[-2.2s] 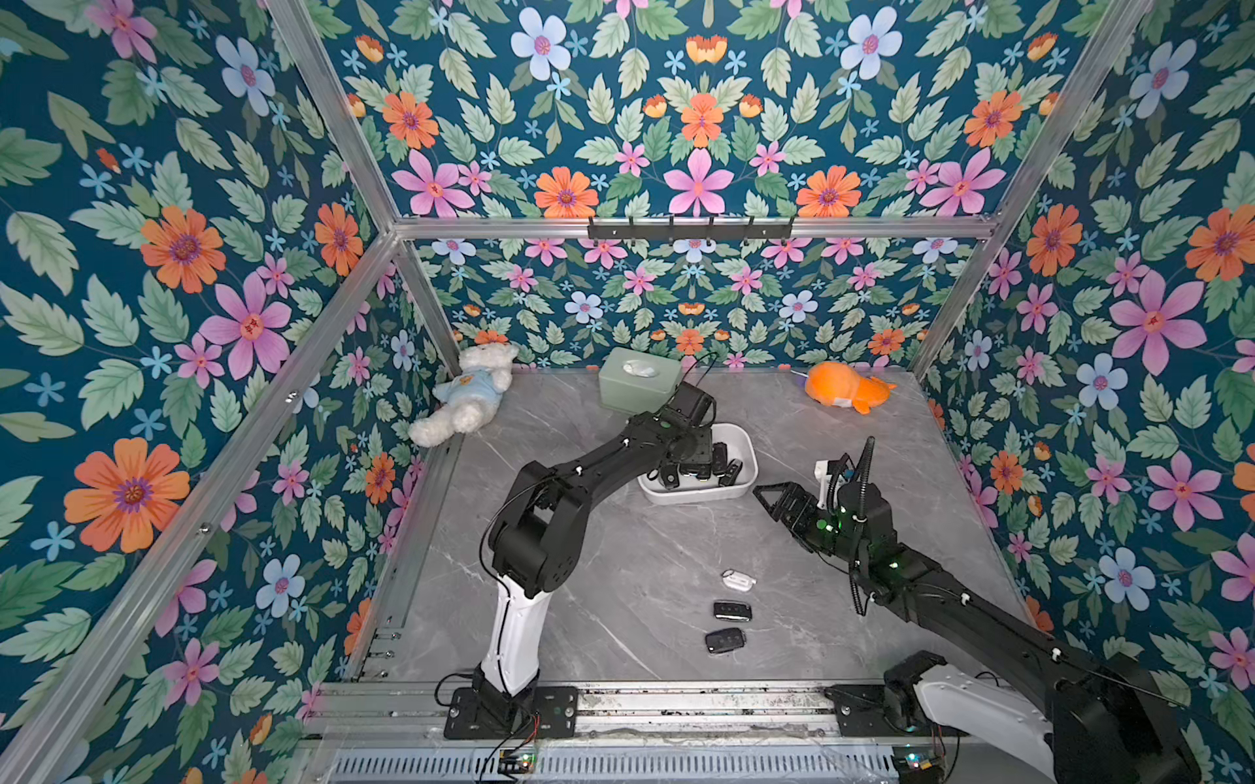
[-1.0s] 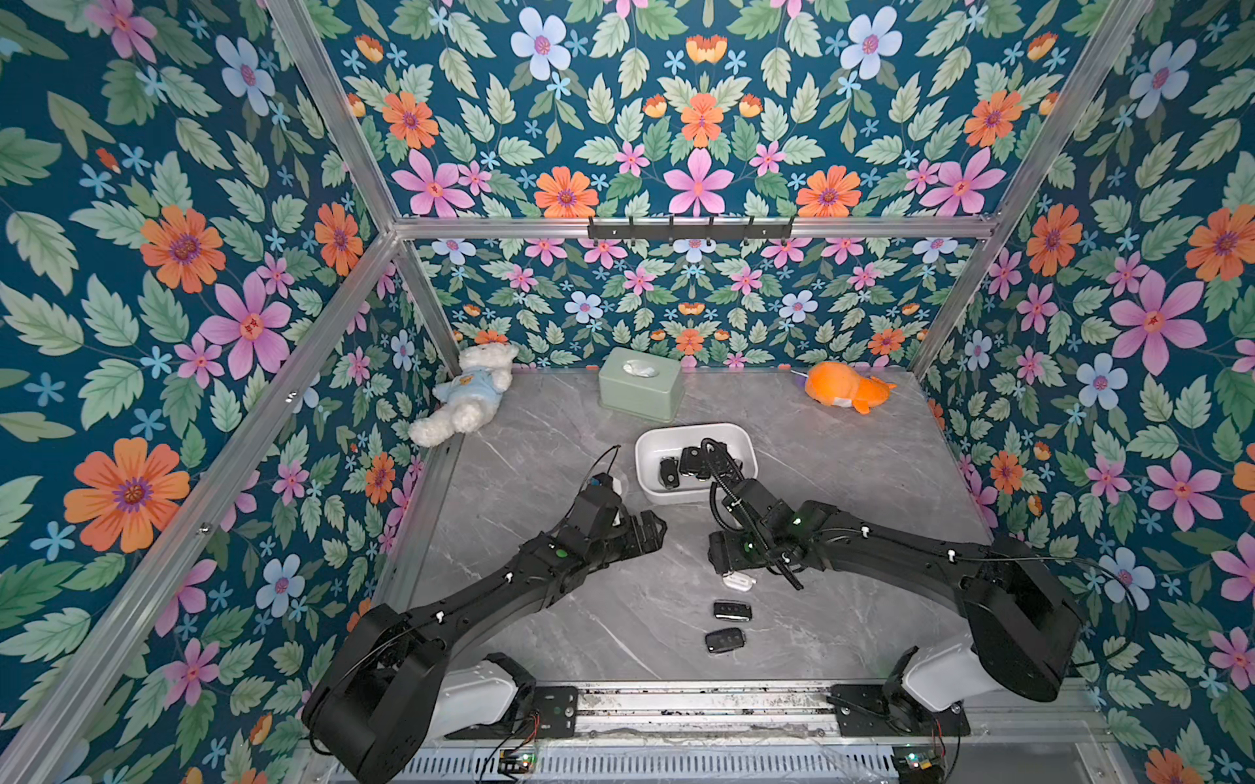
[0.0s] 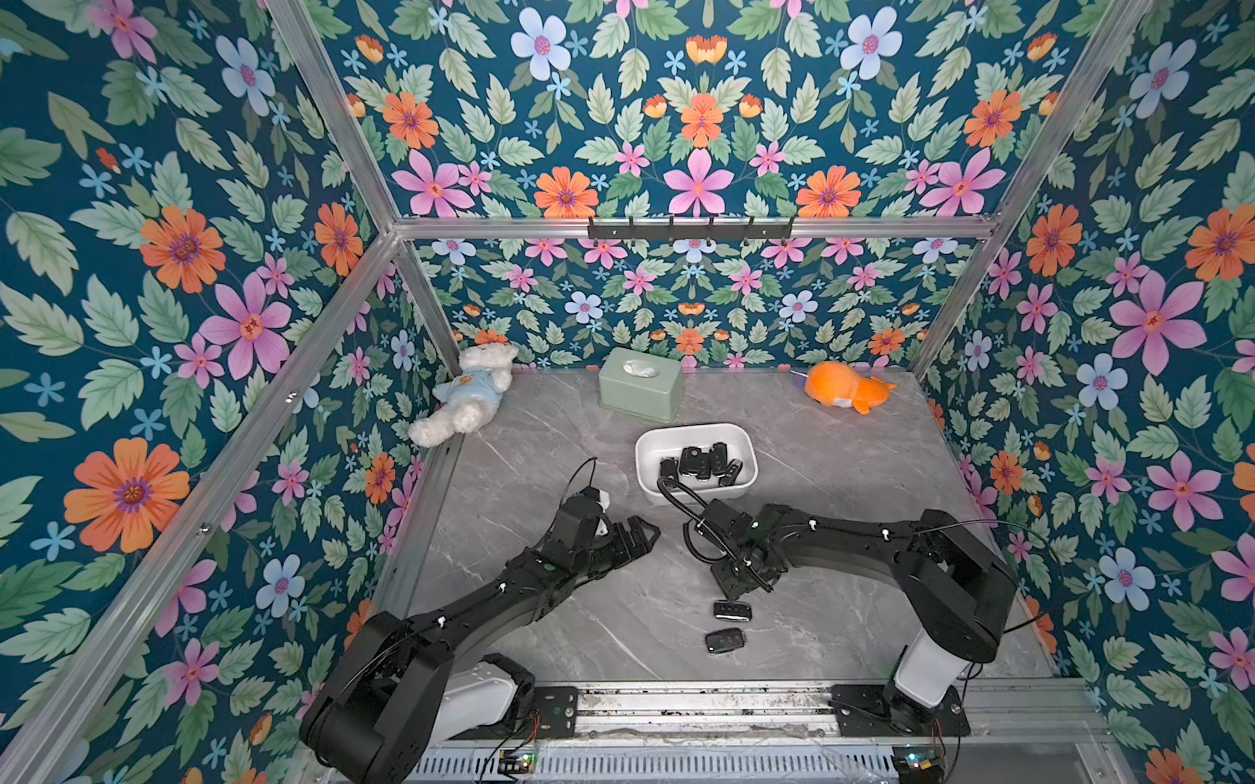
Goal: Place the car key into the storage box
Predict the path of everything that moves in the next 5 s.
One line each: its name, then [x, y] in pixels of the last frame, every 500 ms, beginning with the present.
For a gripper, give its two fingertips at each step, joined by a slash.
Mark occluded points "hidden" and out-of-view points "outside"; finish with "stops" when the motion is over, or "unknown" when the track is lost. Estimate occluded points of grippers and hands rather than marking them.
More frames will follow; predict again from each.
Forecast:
robot's left gripper: [624, 551]/[658, 532] [624, 550]/[657, 530] [621, 543]/[654, 522] [617, 532]/[649, 511] [605, 535]/[635, 512] [598, 537]/[628, 514] [598, 537]/[628, 514] [598, 537]/[628, 514] [597, 534]/[628, 512] [599, 505]/[637, 494] [631, 495]/[673, 503]
robot's right gripper: [726, 590]/[752, 575] [727, 589]/[746, 577] [733, 586]/[746, 578] [730, 526]/[745, 521] [695, 450]/[710, 448] [692, 439]/[706, 438] [704, 458]/[718, 457] [700, 460]/[715, 460] [697, 448]/[721, 449] [707, 452]/[750, 457] [746, 487]/[781, 504]

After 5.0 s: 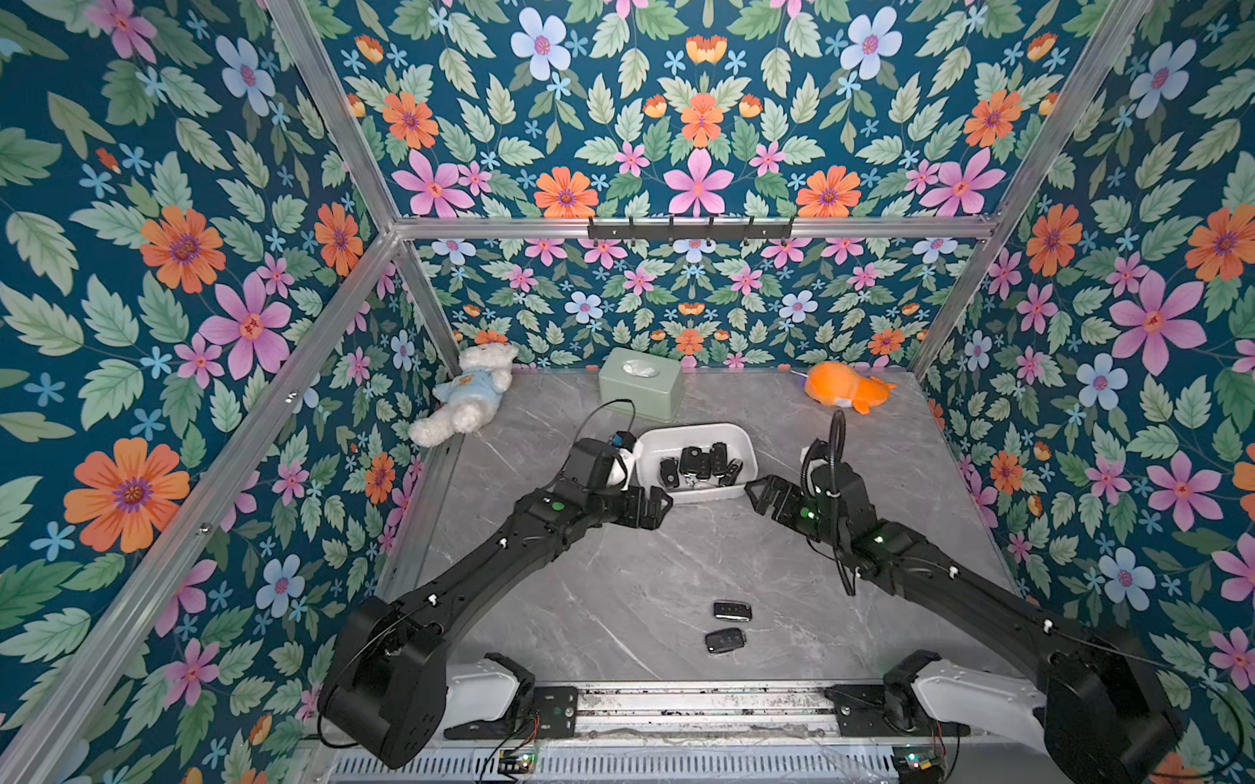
robot's left gripper: [631, 495]/[673, 503] [696, 527]/[731, 562] [718, 563]/[742, 603] [725, 584]/[745, 623] [722, 588]/[738, 621] [722, 590]/[734, 614] [724, 591]/[733, 608] [713, 559]/[725, 574] [688, 496]/[703, 505] [658, 453]/[675, 455] [650, 452]/[666, 453]
robot's right gripper: [746, 487]/[781, 504] [769, 520]/[794, 545] [777, 524]/[799, 551] [776, 525]/[798, 553] [776, 524]/[798, 553] [776, 526]/[798, 554] [777, 525]/[798, 554] [773, 517]/[793, 544] [767, 513]/[787, 540] stops

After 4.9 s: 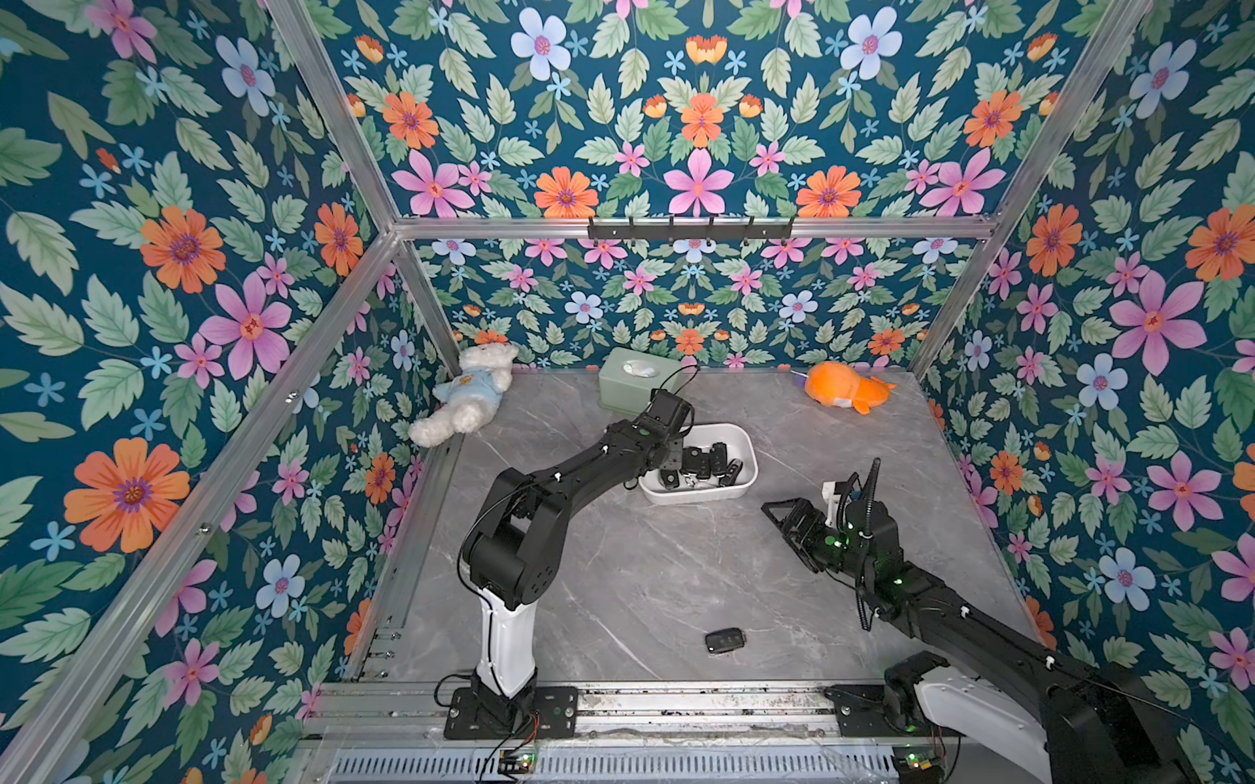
black oval car key: [724, 639] [724, 639] [724, 639] [724, 639] [724, 639] [724, 639] [724, 639] [724, 639] [712, 636] [704, 635] [705, 622]
robot's left gripper: [652, 451]/[669, 452] [648, 461]/[664, 462] [648, 462]/[668, 461] [645, 447]/[674, 445] [636, 478]/[667, 473] [619, 528]/[660, 518] [627, 505]/[668, 496] [612, 507]/[653, 496] [608, 510]/[649, 497] [606, 509]/[646, 497] [594, 508]/[634, 492]
robot's right gripper: [763, 507]/[782, 534] [765, 510]/[786, 536] [767, 509]/[787, 536] [765, 503]/[787, 529] [730, 550]/[762, 570] [713, 623]/[751, 643] [696, 637]/[738, 657] [677, 625]/[720, 642] [673, 625]/[712, 627] [689, 631]/[713, 627] [695, 628]/[713, 625]

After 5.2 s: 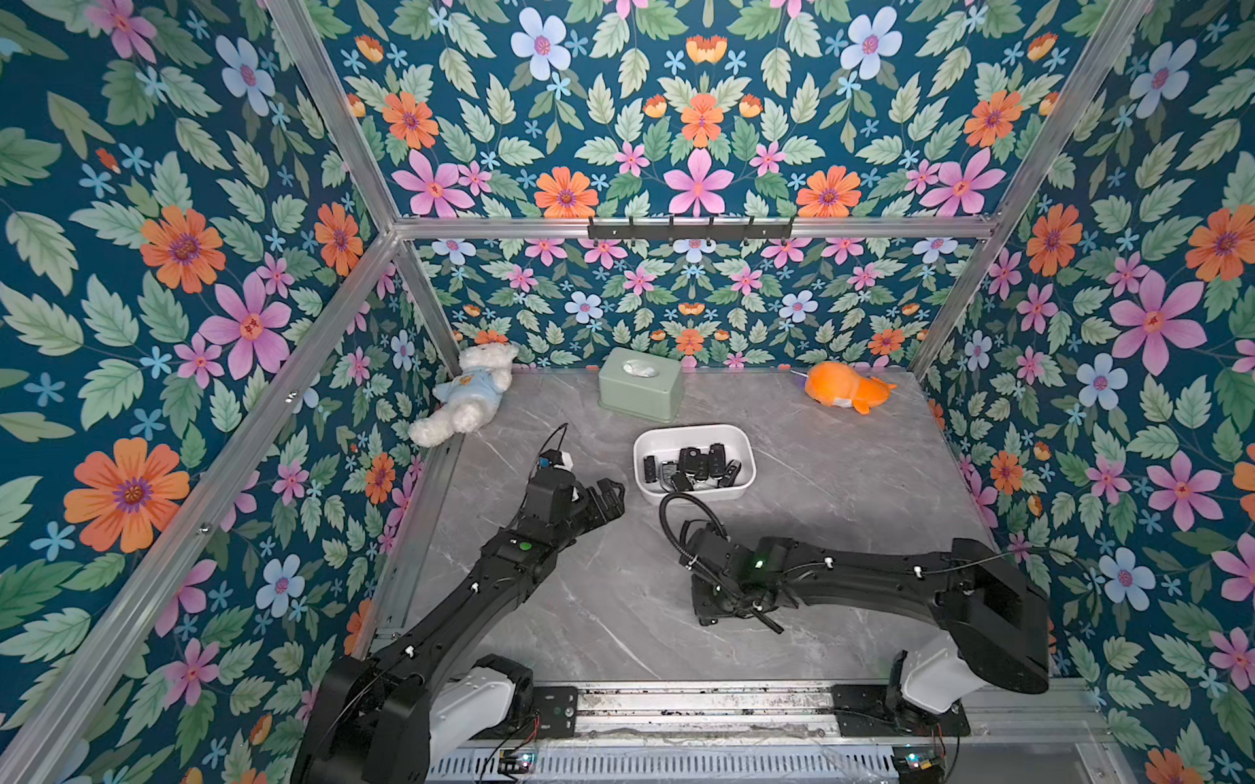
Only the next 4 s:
black oval car key: [706, 615] hidden hidden hidden [731, 465] stops
robot's left gripper: [584, 506]/[623, 488] [588, 518]/[624, 497] [596, 510]/[630, 488] [594, 507]/[629, 485] [594, 507]/[628, 485] [591, 507]/[626, 485] [582, 496]/[620, 475] [538, 468]/[585, 454] [504, 485]/[553, 480]
robot's right gripper: [696, 603]/[714, 603] [725, 503]/[740, 509] [715, 439]/[731, 443] [727, 438]/[744, 438] [730, 452]/[747, 451] [726, 458]/[745, 457] [723, 439]/[746, 439] [808, 435]/[848, 450] [886, 481]/[936, 508]

